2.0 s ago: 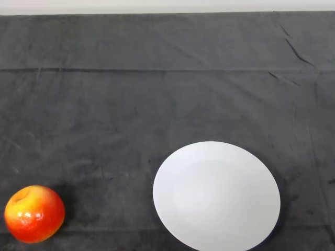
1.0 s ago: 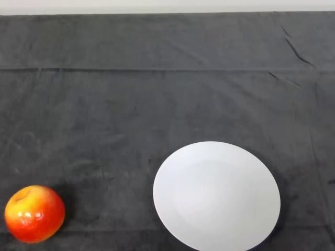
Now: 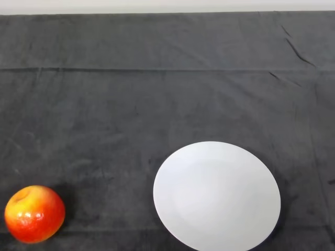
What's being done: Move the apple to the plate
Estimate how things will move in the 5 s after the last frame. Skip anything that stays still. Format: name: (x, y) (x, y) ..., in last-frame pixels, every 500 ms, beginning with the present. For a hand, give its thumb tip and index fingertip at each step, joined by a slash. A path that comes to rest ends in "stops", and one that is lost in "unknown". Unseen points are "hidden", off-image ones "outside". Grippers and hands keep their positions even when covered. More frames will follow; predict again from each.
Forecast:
black robot hand: outside outside outside (6, 175)/(0, 99) (41, 165)/(0, 78) (84, 162)/(0, 60) (94, 160)/(0, 51) (102, 169)/(0, 59) (103, 211)/(22, 95) (87, 226)/(4, 112) (75, 238)/(0, 127)

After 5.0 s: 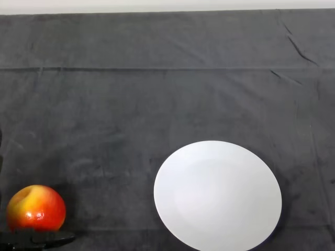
red and yellow apple: (35, 214) (35, 214) (40, 216) (36, 211) (71, 166) (113, 150) (153, 149) (194, 162) (218, 175) (217, 180) (211, 179)
black robot hand: (75, 238)/(0, 127) (81, 247)/(14, 141) (80, 242)/(66, 179) (74, 233)/(63, 176) (101, 192)/(97, 131) (141, 176)/(139, 113) (181, 176)/(181, 116) (219, 192)/(226, 133) (240, 209)/(252, 150) (236, 222)/(245, 131) (226, 214)/(225, 95)

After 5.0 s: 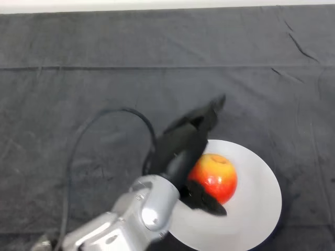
red and yellow apple: (211, 179) (196, 199) (195, 191) (195, 183) (198, 198) (196, 190) (202, 181) (199, 183) stops
black robot hand: (226, 214)/(225, 95) (176, 170)/(144, 38) (156, 154)/(92, 16) (55, 130)/(0, 21) outside outside outside outside outside outside outside

